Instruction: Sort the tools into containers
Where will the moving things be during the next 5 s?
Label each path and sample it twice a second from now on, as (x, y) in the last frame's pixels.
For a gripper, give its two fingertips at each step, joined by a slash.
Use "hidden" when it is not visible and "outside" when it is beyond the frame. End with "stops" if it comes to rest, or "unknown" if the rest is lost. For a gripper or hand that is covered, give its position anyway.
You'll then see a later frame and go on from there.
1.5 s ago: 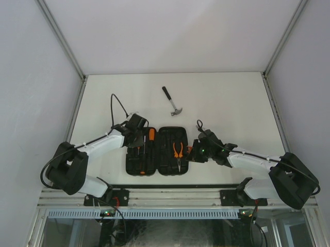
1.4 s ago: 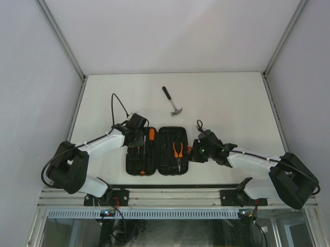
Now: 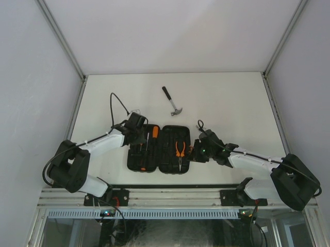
robot's left gripper: (141, 142)/(143, 141) (134, 146)/(140, 146) (137, 146)/(138, 146) (138, 145)/(140, 145) (139, 144)/(140, 144) (139, 144)/(139, 144) (140, 146)/(140, 146) (141, 146)/(141, 146) (144, 143)/(144, 143) (143, 140)/(145, 140) (136, 139)/(143, 139)

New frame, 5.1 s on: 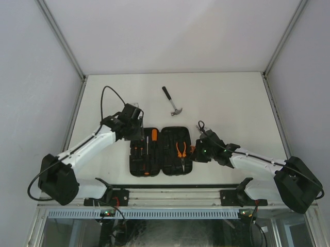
claw hammer with black handle: (172, 102) (172, 102) (172, 102) (172, 102) (172, 102) (172, 102) (172, 102) (172, 102) (176, 101) (184, 97) (184, 112)
robot's left gripper: (135, 138)/(143, 137) (126, 134)/(136, 133) (122, 139)/(132, 138) (111, 136)/(121, 134) (109, 137)/(119, 136) (109, 137)/(120, 136) (110, 137)/(120, 135) (111, 137)/(121, 136) (111, 137)/(121, 135) (111, 137)/(121, 135) (105, 136)/(116, 134)
robot's right gripper: (191, 158)/(192, 158) (190, 152)/(192, 153) (188, 133)/(196, 133) (183, 117)/(191, 115) (176, 104)/(183, 103) (172, 103)/(177, 101) (175, 109)/(180, 107) (177, 110)/(178, 109) (182, 110)/(182, 110) (190, 102)/(190, 102) (191, 116)/(191, 115)

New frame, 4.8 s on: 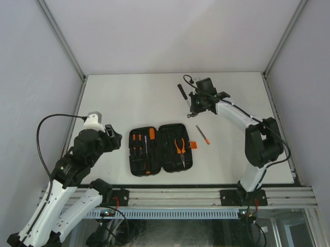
claw hammer with black handle: (187, 102) (180, 124) (176, 139) (176, 139) (176, 139) (176, 139) (177, 137) (181, 129) (187, 129) (184, 140) (174, 145)
robot's left gripper: (110, 137)/(120, 135) (104, 135)/(116, 133) (108, 133)/(119, 131) (107, 134)/(119, 132) (107, 134)/(118, 132) (106, 134)/(118, 132) (106, 134)/(118, 132) (106, 134)/(117, 132) (110, 132)/(122, 131) (116, 132)/(129, 131) (116, 133)/(130, 132)
robot's right gripper: (192, 110)/(193, 110) (185, 122)/(186, 122) (190, 127)/(193, 126) (176, 134)/(181, 134) (173, 139)/(177, 139) (174, 141)/(175, 141) (175, 138)/(176, 138) (180, 133)/(180, 132) (185, 130)/(186, 129) (183, 142)/(183, 142) (173, 146)/(173, 146)

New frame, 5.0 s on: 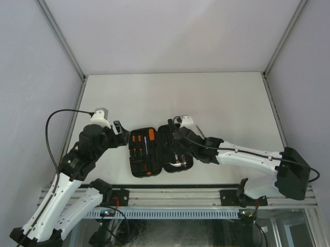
claw hammer with black handle: (174, 145) (173, 147) (173, 148) (173, 148) (172, 148) (172, 149) stops
robot's right gripper: (173, 146)/(174, 146) (173, 148)/(174, 148) (173, 149)/(174, 149) (173, 151)/(173, 151) (171, 152)/(174, 152) (170, 151)/(174, 150) (173, 154)/(176, 153) (172, 160)/(174, 159) (170, 160)/(172, 159) (173, 163)/(174, 162) (173, 165)/(175, 164)

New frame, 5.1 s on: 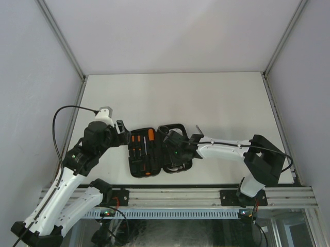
robot's left gripper: (117, 134)/(130, 133) (117, 134)/(130, 133) (117, 134)/(130, 133) (117, 134)/(130, 133) (117, 134)/(130, 133) (116, 133)/(130, 133) (116, 133)/(130, 133) (116, 133)/(130, 133) (116, 134)/(130, 133) (118, 135)/(131, 133) (121, 140)/(133, 137)
robot's right gripper: (172, 164)/(175, 164) (173, 153)/(174, 153) (173, 155)/(173, 155) (172, 156)/(173, 156) (172, 157)/(172, 157) (174, 159)/(174, 159) (174, 160)/(174, 160) (170, 160)/(170, 160) (167, 159)/(167, 158) (171, 151)/(174, 150) (188, 148)/(195, 147)

